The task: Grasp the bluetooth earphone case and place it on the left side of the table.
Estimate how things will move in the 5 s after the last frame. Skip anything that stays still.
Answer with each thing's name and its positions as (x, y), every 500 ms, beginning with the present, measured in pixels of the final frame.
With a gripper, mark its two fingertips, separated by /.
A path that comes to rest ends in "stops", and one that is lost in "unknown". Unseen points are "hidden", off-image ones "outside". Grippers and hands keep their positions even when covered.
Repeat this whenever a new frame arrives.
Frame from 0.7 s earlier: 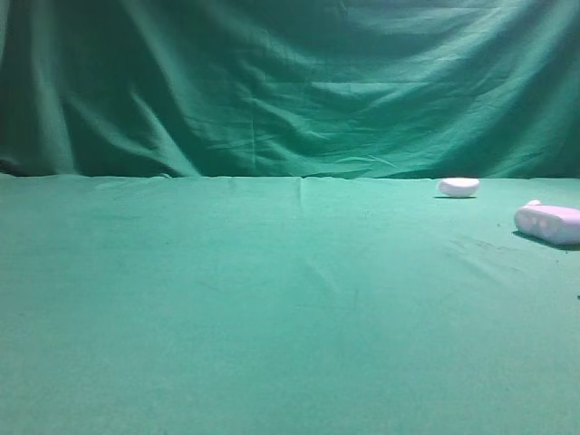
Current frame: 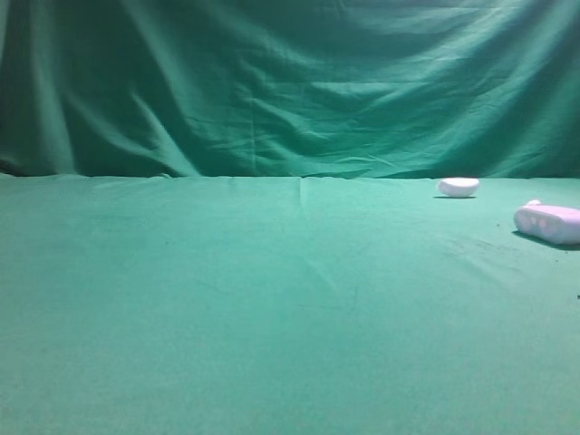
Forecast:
white bluetooth earphone case: (552, 224) (552, 224) (552, 224) (552, 224) (552, 224) (552, 224) (552, 224) (553, 222) (536, 191) (314, 91) (98, 142)
black robot gripper: outside outside outside outside outside (540, 176)/(578, 176) (518, 219)/(578, 219) (518, 234)/(578, 232) (506, 200)/(561, 194) (283, 96)/(342, 96) (65, 148)/(132, 148)

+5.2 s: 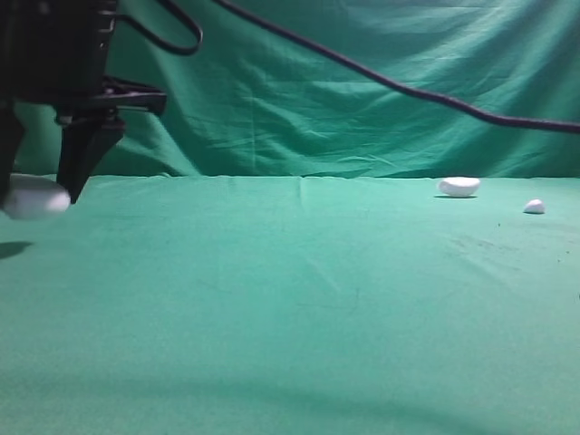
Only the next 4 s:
white bluetooth earphone case: (34, 198) (27, 230) stops
black robot gripper: (0, 208)/(72, 203) (0, 215)/(87, 213) (60, 34)/(83, 37) outside outside outside outside outside outside

